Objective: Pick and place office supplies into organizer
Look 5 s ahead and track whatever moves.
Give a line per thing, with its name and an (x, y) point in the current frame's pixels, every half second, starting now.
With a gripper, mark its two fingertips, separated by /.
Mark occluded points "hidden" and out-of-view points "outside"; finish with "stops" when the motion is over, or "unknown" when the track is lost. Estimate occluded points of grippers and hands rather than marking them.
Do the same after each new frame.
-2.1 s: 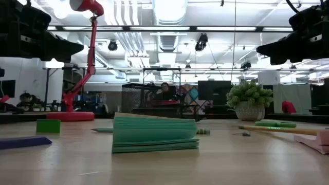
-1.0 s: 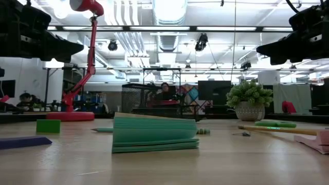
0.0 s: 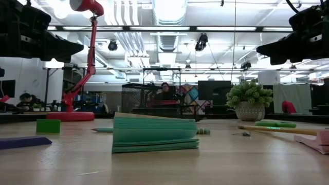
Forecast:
robot's left gripper: (81, 50)/(81, 50) (81, 50)/(81, 50) (81, 50)/(81, 50) (81, 50)/(81, 50) (81, 50)/(81, 50) (81, 50)/(81, 50) (81, 50)/(81, 50) (81, 48)/(81, 48) (81, 40)/(81, 40) (81, 30)/(81, 30) (81, 18)/(81, 18)
robot's right gripper: (257, 50)/(257, 50) (257, 50)/(257, 50) (257, 50)/(257, 50) (257, 50)/(257, 50) (257, 50)/(257, 50) (257, 50)/(257, 50) (257, 50)/(257, 50) (257, 50)/(257, 50) (253, 42)/(253, 42) (255, 25)/(255, 26) (252, 20)/(249, 28)

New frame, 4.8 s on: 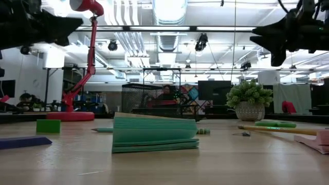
yellow pencil: (284, 130) (284, 130) (284, 130) (284, 130) (284, 130) (284, 130) (284, 130) (283, 130) (279, 130) (274, 130) (265, 121)
robot's left gripper: (81, 20)/(81, 20) (85, 26)/(85, 26) (85, 25)/(85, 25) (86, 26)/(86, 26) (86, 27)/(86, 27) (86, 27)/(86, 27) (88, 30)/(88, 30) stops
robot's right gripper: (251, 33)/(249, 38) (245, 22)/(242, 31) (225, 25)/(227, 33) (245, 28)/(251, 34) (262, 66)/(269, 69) (268, 103)/(283, 103) (265, 116)/(280, 115) (273, 135)/(286, 131) (277, 136)/(285, 133) (281, 135)/(283, 134) (280, 134)/(281, 133)

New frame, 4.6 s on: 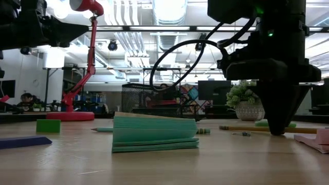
yellow pencil: (273, 129) (263, 119) (252, 109) (215, 80) (168, 49) (156, 54) (143, 60) (140, 62) (138, 63) (137, 65) (136, 72)
robot's right gripper: (282, 135)/(283, 135) (279, 132)/(279, 131) (257, 116)/(258, 116) (200, 78)/(200, 78) (159, 45)/(159, 45) (146, 46)/(146, 46) (138, 56)/(139, 56) (143, 64)/(143, 64) (141, 68)/(141, 68) (138, 71)/(138, 71) (138, 75)/(139, 75)

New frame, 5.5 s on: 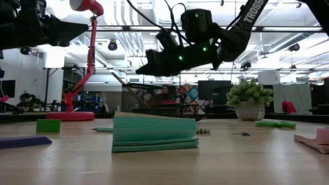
teal pencil: (151, 131) (151, 131) (151, 131) (151, 131) (151, 131) (151, 131) (151, 131) (150, 131) (149, 131) (145, 130) (146, 123)
robot's right gripper: (137, 71)/(138, 71) (131, 41)/(133, 43) (153, 37)/(153, 44) (176, 77)/(175, 82) (168, 117)/(168, 117) (191, 130)/(188, 127) (208, 134)/(202, 132) (206, 134)/(203, 133) (208, 150)/(207, 149) (196, 134)/(196, 134) (192, 125)/(192, 125)

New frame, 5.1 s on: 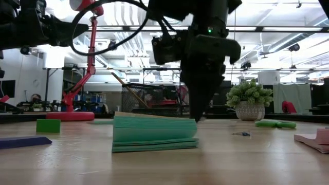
teal pencil: (146, 121) (156, 90) (167, 59) (168, 67) (168, 71) (167, 73) (166, 73) (165, 73) (165, 75) (162, 78) (158, 83)
robot's right gripper: (194, 119)/(194, 119) (198, 79)/(198, 79) (199, 54)/(199, 54) (198, 61)/(198, 61) (197, 63)/(197, 63) (195, 61)/(195, 61) (188, 60)/(188, 59) (187, 60)/(187, 60) (186, 60)/(186, 60) (180, 61)/(179, 60) (175, 66)/(175, 66)

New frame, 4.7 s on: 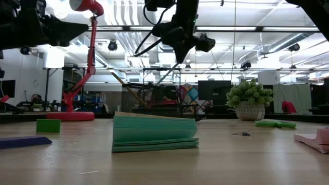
teal pencil: (160, 81) (157, 85) (155, 87) (153, 89) (153, 89) (151, 93) (149, 95) stops
robot's right gripper: (180, 63)/(179, 63) (172, 69)/(172, 69) (164, 71)/(164, 70) (167, 71)/(167, 71) (167, 70)/(167, 70) (168, 70)/(164, 69) (158, 57)/(155, 54) (136, 9)/(136, 9) outside (234, 35)/(236, 36) (278, 86)/(283, 86)

